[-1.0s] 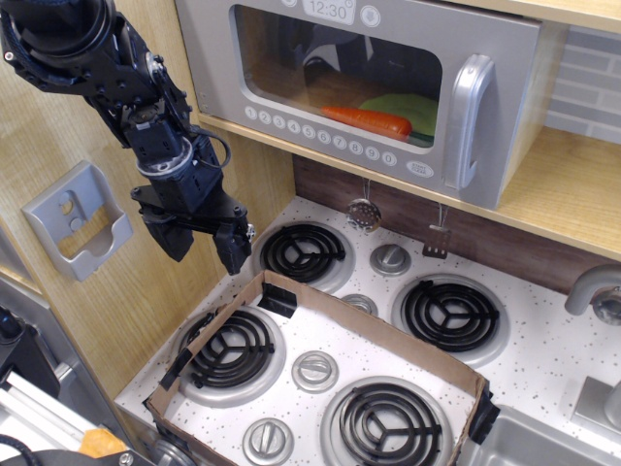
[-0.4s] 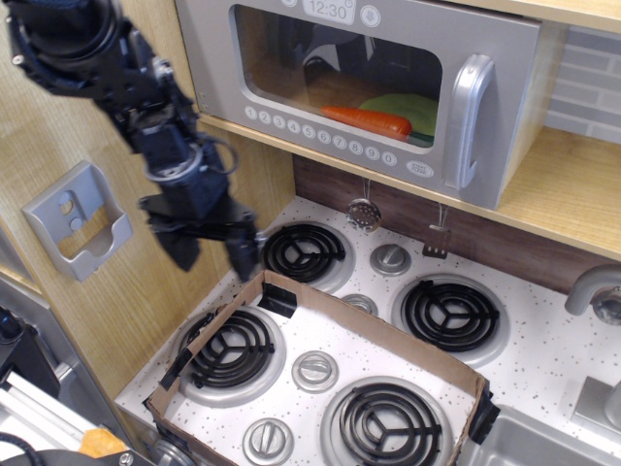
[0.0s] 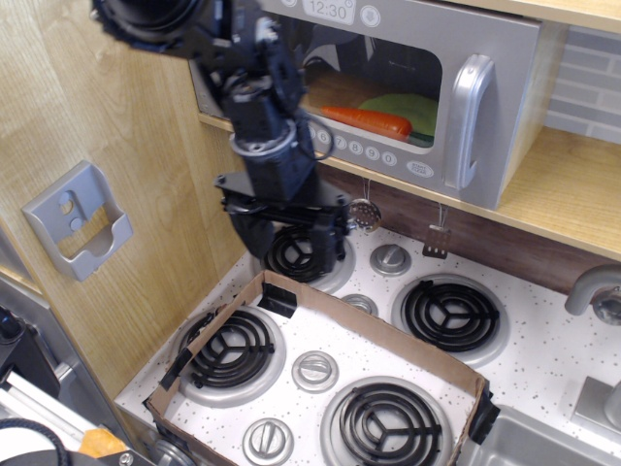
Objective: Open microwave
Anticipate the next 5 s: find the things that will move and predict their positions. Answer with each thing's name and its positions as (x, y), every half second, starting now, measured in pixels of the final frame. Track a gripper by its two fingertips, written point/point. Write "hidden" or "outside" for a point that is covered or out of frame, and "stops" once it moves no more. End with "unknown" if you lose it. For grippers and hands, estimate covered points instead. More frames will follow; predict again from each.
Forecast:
gray microwave door: (347, 80) (347, 80) (347, 80) (347, 80) (347, 80) (345, 83) (330, 101) stops
black robot gripper: (259, 257)/(326, 272) (316, 222)/(393, 236) (376, 165)/(454, 185) (408, 141)/(479, 162) (427, 135)/(484, 154) (425, 148)/(463, 158) (368, 211)/(418, 223) (335, 323)/(426, 324) (452, 295)/(551, 320) (518, 225)/(595, 251) (521, 177)/(576, 228)

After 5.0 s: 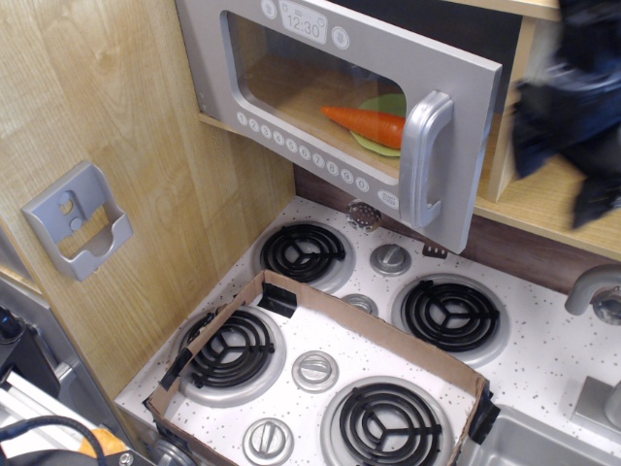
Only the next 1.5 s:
gray microwave door: (330, 101) (295, 123) (223, 155) (109, 158)
black robot gripper: (521, 177)/(576, 228) (419, 203)/(475, 249) (294, 260)/(363, 289) (236, 316)/(295, 344)

